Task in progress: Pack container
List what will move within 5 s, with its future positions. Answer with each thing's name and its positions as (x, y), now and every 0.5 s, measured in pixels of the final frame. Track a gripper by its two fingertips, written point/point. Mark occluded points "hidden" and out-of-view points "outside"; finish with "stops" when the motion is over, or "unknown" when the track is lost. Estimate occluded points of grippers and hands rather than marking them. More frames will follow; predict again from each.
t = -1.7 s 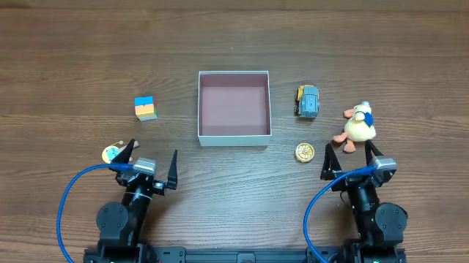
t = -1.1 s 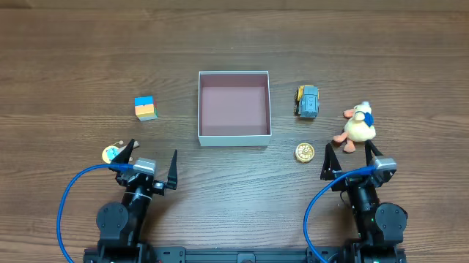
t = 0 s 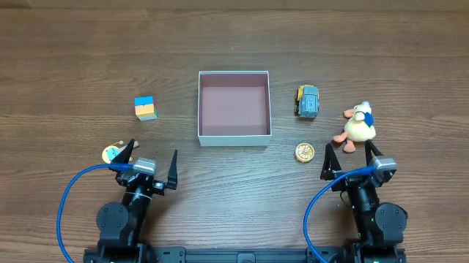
plush duck with blue scarf: (358, 126) (358, 126) (358, 126) (358, 126) (358, 126) (356, 126) (320, 115) (262, 97) (241, 108) (239, 116) (238, 115)
robot's right gripper: (329, 145)/(366, 142) (328, 146)/(363, 142) (318, 157)/(347, 145) (332, 117)/(370, 124) (348, 103)/(381, 116) (343, 122)/(375, 134) (355, 130)/(363, 133) (265, 76)/(278, 76) (232, 99)/(252, 96) (265, 73)/(303, 75) (306, 100)/(341, 103)

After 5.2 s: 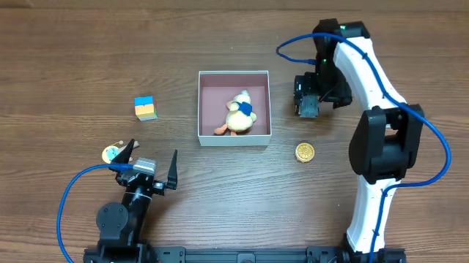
yellow and grey toy truck: (307, 101) (307, 101) (297, 98) (261, 83) (259, 98) (258, 107) stops
robot's right gripper: (301, 105)/(334, 107) (292, 108)/(324, 108) (304, 104)/(317, 104) (249, 86)/(265, 84) (241, 91)/(263, 90) (286, 49)/(328, 57) (319, 132)/(353, 155) (295, 139)/(325, 157) (292, 146)/(322, 163) stops

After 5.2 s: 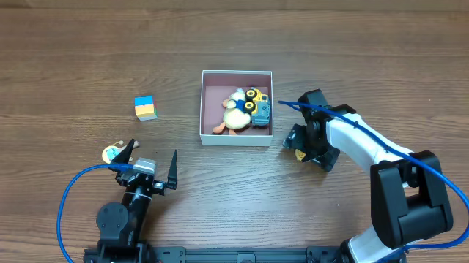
round gold disc: (304, 152) (304, 157) (278, 140) (235, 107) (218, 127) (215, 131) stops
robot's right gripper: (294, 149)/(320, 163) (298, 149)/(313, 158) (302, 111)/(316, 118) (229, 100)/(247, 104) (239, 96)/(276, 106) (331, 108)/(376, 123) (322, 136)/(354, 152) (344, 142)/(376, 160) (366, 138)/(399, 161) stops

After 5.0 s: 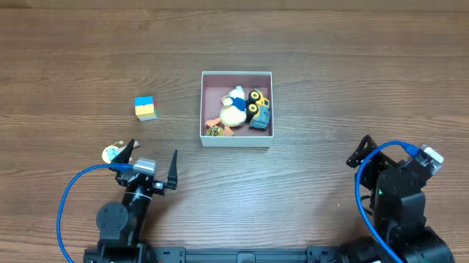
multicoloured puzzle cube: (146, 108) (146, 108) (146, 108) (146, 108) (146, 108) (146, 108) (144, 109) (170, 81) (208, 86) (212, 90) (213, 91)
robot's left gripper: (135, 141)/(175, 151) (139, 143)/(176, 151) (129, 119)/(169, 119) (121, 106)/(158, 96) (110, 111)/(145, 99) (128, 115)/(160, 107) (137, 113)/(154, 109) (148, 82)/(165, 79) (211, 80)/(238, 84) (125, 92)/(165, 82) (109, 127)/(154, 119)

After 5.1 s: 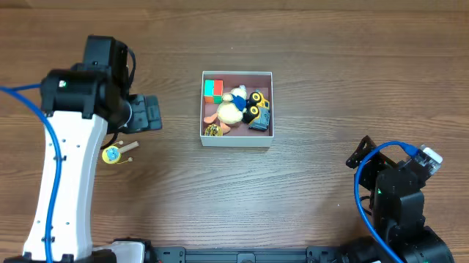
robot's left gripper: (111, 127)/(155, 120) (149, 143)/(182, 122) (143, 152)/(144, 116) (127, 161)/(115, 129) (123, 148)/(113, 114) (133, 157)/(127, 128) (130, 154)/(127, 124) (134, 155)/(131, 125) (135, 159)/(132, 129) (134, 158)/(132, 128) (139, 154)/(138, 126)

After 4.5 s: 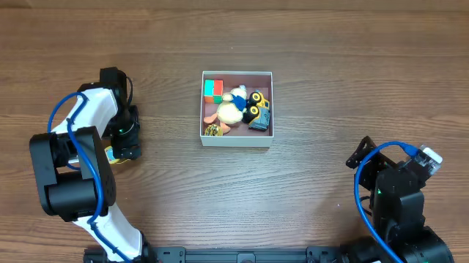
small yellow rattle drum: (117, 152) (117, 152) (117, 152) (117, 152) (116, 151) (115, 150) hidden hidden hidden hidden (213, 103)
robot's left gripper: (134, 158)/(132, 128) (139, 154)/(138, 126) (139, 154)/(137, 129) (134, 155)/(132, 132) (129, 152)/(129, 147) (129, 154)/(129, 152) (155, 101)/(157, 99) (221, 101)/(228, 98) (205, 108)/(241, 102) (213, 143)/(254, 148) (217, 170)/(257, 181)

